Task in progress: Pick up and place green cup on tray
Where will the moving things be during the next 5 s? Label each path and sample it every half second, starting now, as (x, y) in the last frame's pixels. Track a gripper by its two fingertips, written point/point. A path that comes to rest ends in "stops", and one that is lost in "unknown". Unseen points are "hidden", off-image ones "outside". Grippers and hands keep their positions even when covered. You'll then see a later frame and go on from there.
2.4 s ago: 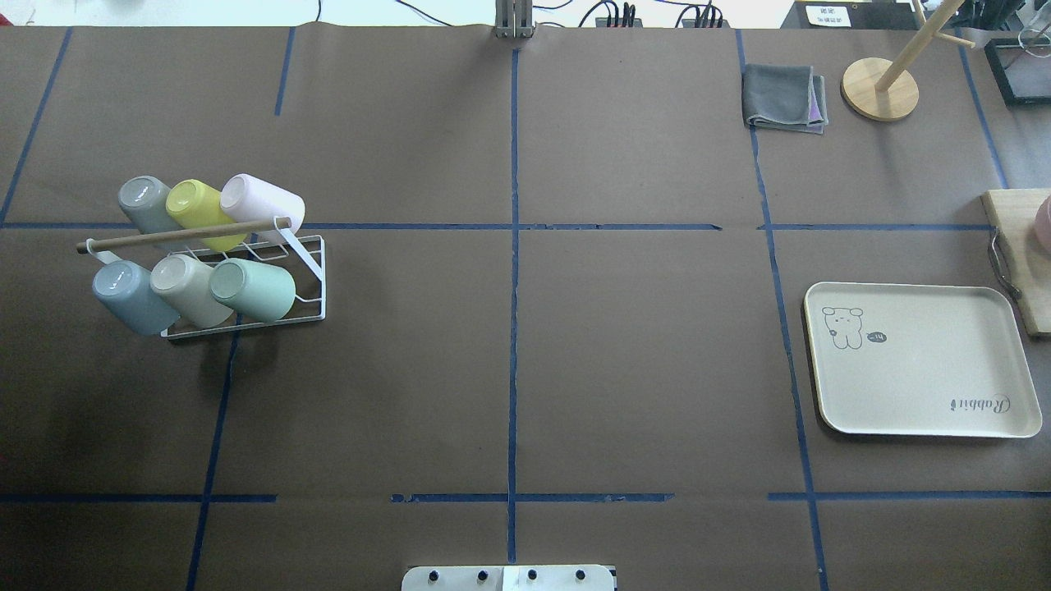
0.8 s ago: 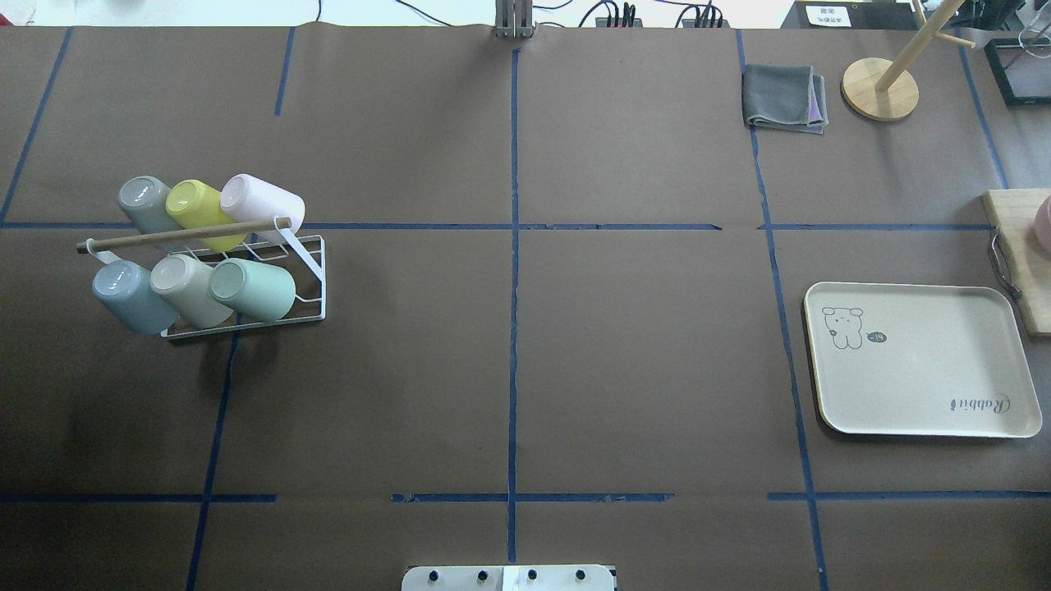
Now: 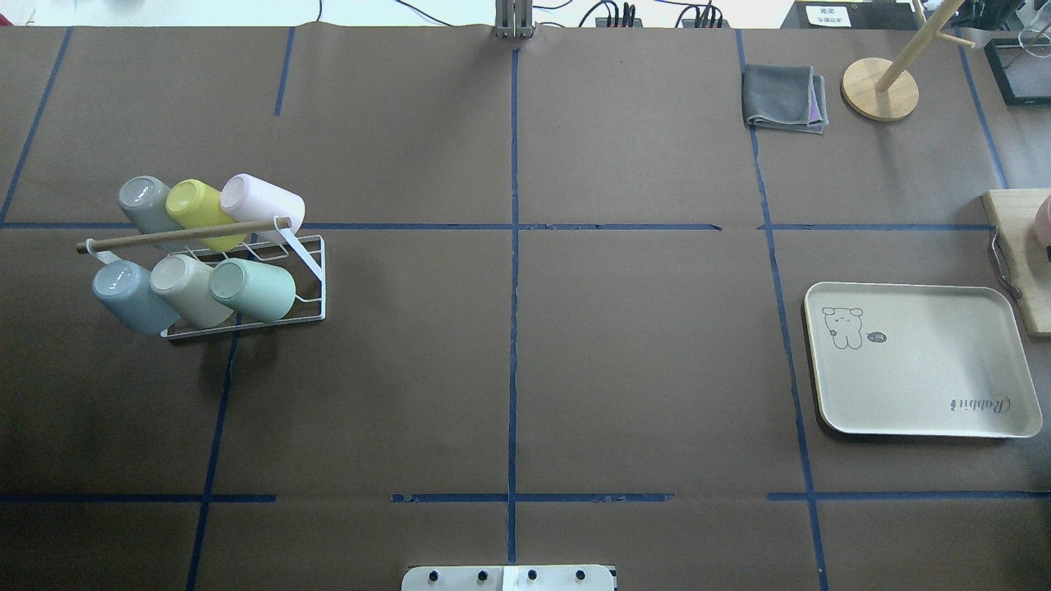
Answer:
cream rabbit tray: (921, 360) (921, 360) (921, 360) (921, 360) (921, 360) (924, 360) (924, 357) (909, 351) (883, 345) (835, 302) (737, 287)
robot's right gripper: (1038, 268)/outside (1014, 327)/outside (1001, 357)/outside (1001, 367)/outside (1002, 370)/outside (1009, 374)/(1041, 377) (1014, 373)/(1025, 373) (1012, 365)/(1015, 365) (990, 350)/(993, 350) (940, 312)/(942, 312) (831, 282)/(833, 283)

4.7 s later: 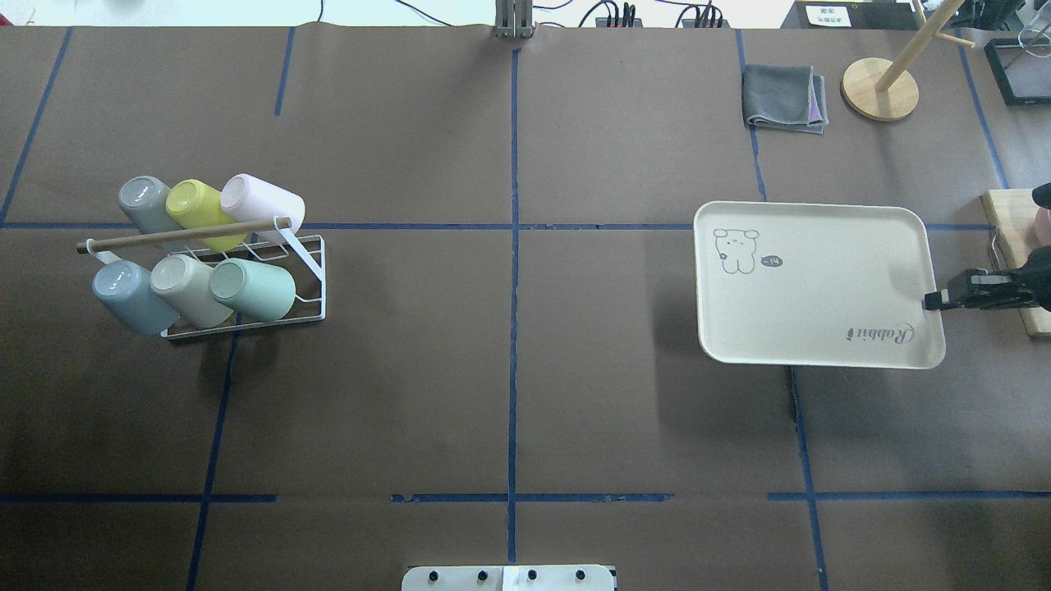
cream rabbit tray: (818, 284) (695, 288) (573, 293) (515, 311) (504, 327) stops
robot's left gripper: outside outside outside outside outside outside outside outside outside/(24, 169) (130, 118)/(100, 194) (242, 210)/(187, 261)
robot's right gripper: (907, 294)/(909, 295) (787, 284)/(789, 285) (673, 302)/(676, 303) (617, 331)/(620, 331) (607, 333)/(618, 334) (603, 300)/(659, 311) (683, 238)/(748, 248) (797, 199)/(868, 193) (875, 192)/(945, 185) (911, 196)/(979, 191) (970, 210)/(1037, 205)

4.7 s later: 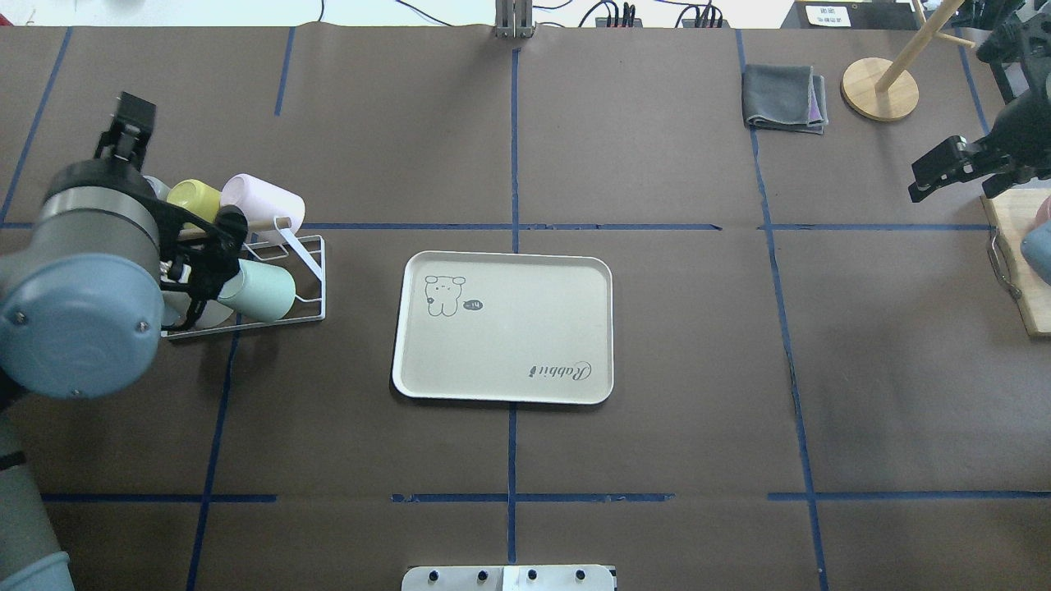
green cup: (253, 289) (253, 289) (253, 289) (253, 289) (253, 289) (253, 289) (253, 289) (252, 287) (251, 283) (249, 275) (246, 267)
robot's left gripper: (179, 153)/(137, 220) (260, 234)/(199, 279) (282, 269)/(217, 303) (289, 280)/(225, 311) (291, 284)/(230, 315) (287, 273)/(228, 306) (279, 268)/(225, 298) (276, 269)/(227, 296) (273, 268)/(230, 291) (273, 263)/(228, 286) (271, 250)/(225, 272)
robot's right gripper: (937, 200)/(1005, 196) (974, 213)/(1041, 209) (977, 217)/(1042, 212) (1041, 214)/outside outside stops

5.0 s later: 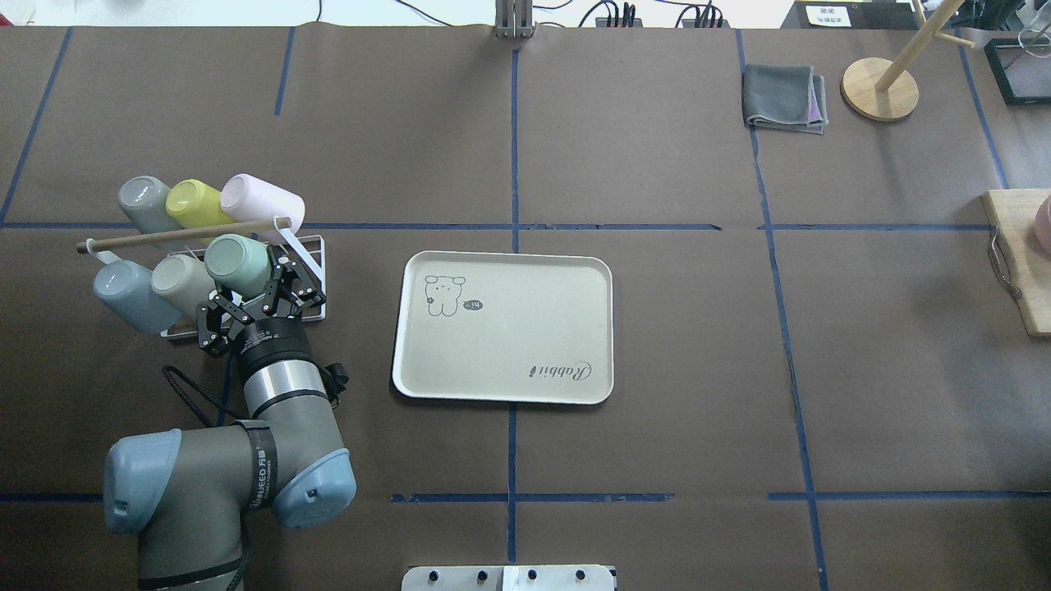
green cup: (248, 268) (226, 258) (203, 245) (180, 226) (203, 218) (288, 239) (376, 245) (437, 238) (465, 248) (489, 260) (513, 263)
robot's left gripper: (272, 251)/(225, 274) (260, 237)/(212, 260) (229, 233)/(179, 257) (209, 217)/(158, 245) (233, 188)/(196, 231) (280, 214)/(289, 273) (353, 219)/(392, 272) (421, 222)/(467, 259) (447, 240)/(489, 270) (470, 250)/(509, 278) (496, 255)/(533, 281)

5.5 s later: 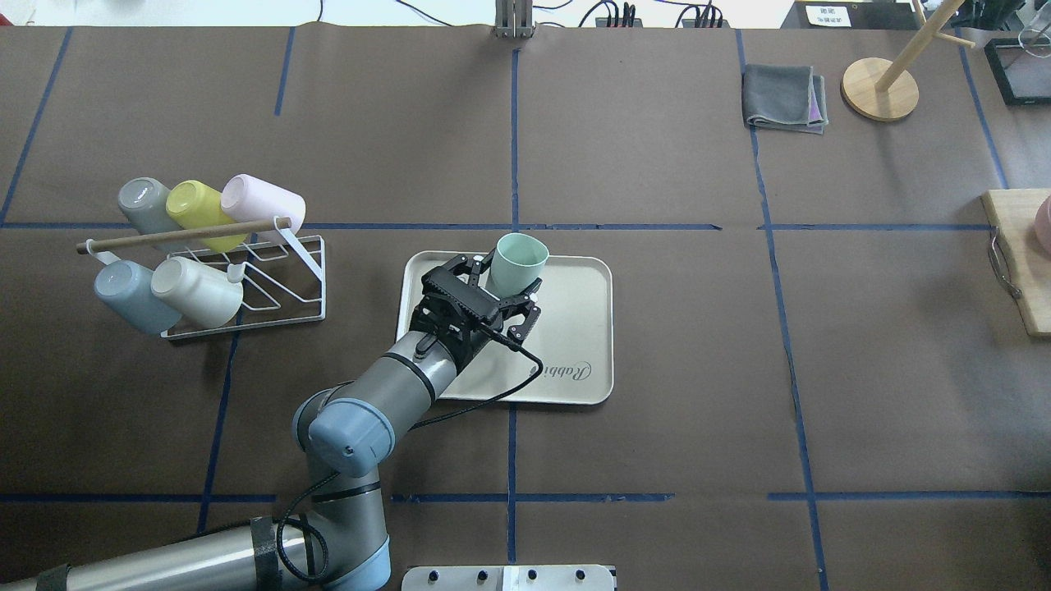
robot's left gripper: (501, 256)/(538, 282) (498, 260)/(535, 286) (493, 269)/(528, 295) (492, 269)/(530, 297) (485, 267)/(533, 302) (497, 259)/(548, 297) (512, 209)/(569, 254) (431, 126)/(486, 170) (228, 35)/(280, 62) outside outside

